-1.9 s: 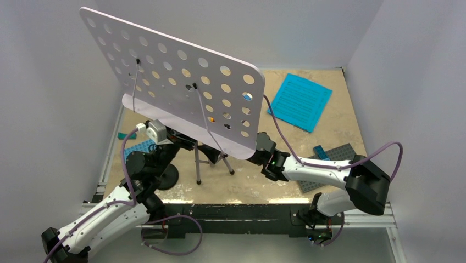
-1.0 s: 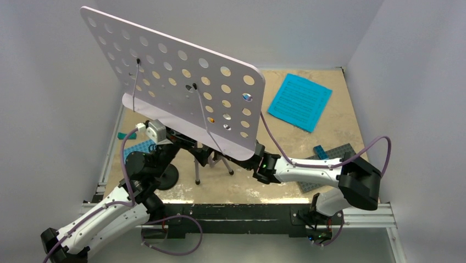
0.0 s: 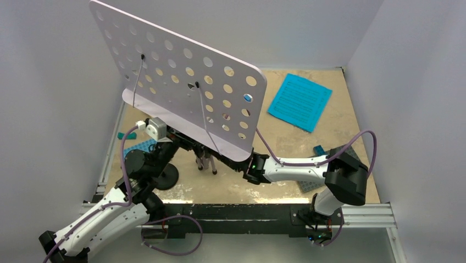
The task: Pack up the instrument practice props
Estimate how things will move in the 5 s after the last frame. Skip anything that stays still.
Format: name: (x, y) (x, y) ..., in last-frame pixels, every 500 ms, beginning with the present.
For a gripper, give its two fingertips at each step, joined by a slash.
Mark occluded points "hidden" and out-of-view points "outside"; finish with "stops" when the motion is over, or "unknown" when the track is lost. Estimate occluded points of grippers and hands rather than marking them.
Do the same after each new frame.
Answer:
lilac perforated music stand: (184, 92) (184, 92) (190, 92) (210, 92) (212, 97) (218, 103) (227, 105) (237, 105) (244, 96) (275, 86) (286, 74)
robot's left gripper: (200, 117)/(204, 120) (200, 118)/(204, 120) (200, 117)/(203, 120) (201, 118)/(213, 126) (195, 118)/(210, 128) (189, 121)/(206, 130) (197, 133)/(211, 140) (212, 141)/(223, 150) (223, 144)/(232, 158) (232, 150)/(237, 166) (236, 148)/(242, 165)
robot's right gripper: (188, 138)/(196, 130) (187, 138)/(202, 125) (188, 137)/(196, 129) (198, 138)/(206, 130) (202, 139)/(211, 130) (210, 139)/(218, 131) (220, 141)/(228, 133) (226, 142)/(234, 134) (231, 143)/(239, 135) (234, 140)/(242, 133) (229, 138)/(236, 131)

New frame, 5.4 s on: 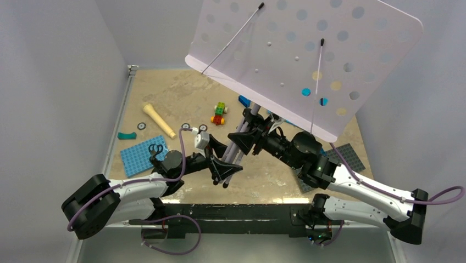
lilac perforated music stand: (293, 67) (281, 67) (269, 69) (260, 74) (260, 81) (259, 87) (260, 88) (260, 92) (260, 95) (259, 98) (256, 101)
robot's left gripper: (238, 151)/(242, 166) (242, 159)/(244, 167) (239, 160)/(242, 165) (239, 162)/(244, 164) (242, 161)/(249, 163) (243, 161)/(250, 162) (244, 160)/(251, 161) (245, 160)/(252, 161) (245, 158)/(251, 159) (244, 158)/(251, 159) (241, 161)/(247, 161)
robot's right gripper: (229, 133)/(236, 127) (231, 129)/(238, 124) (230, 127)/(237, 125) (230, 127)/(238, 127) (235, 126)/(243, 128) (236, 127)/(244, 130) (237, 126)/(244, 129) (238, 126)/(245, 129) (236, 132)/(249, 136) (244, 136)/(259, 138) (252, 144)/(267, 145)

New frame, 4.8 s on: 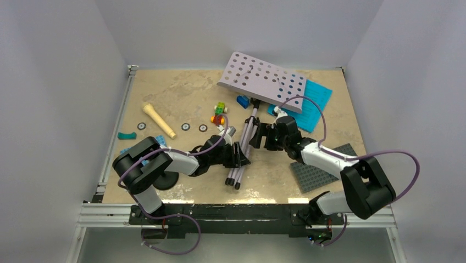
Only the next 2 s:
robot's left gripper: (242, 160)/(249, 161) (239, 162)/(246, 161) (239, 162)/(248, 163) (235, 156)/(249, 159) (210, 151)/(228, 154)
robot's right gripper: (250, 142)/(265, 144) (254, 145)/(270, 146) (256, 147)/(272, 148) (258, 148)/(274, 148) (261, 146)/(278, 145)

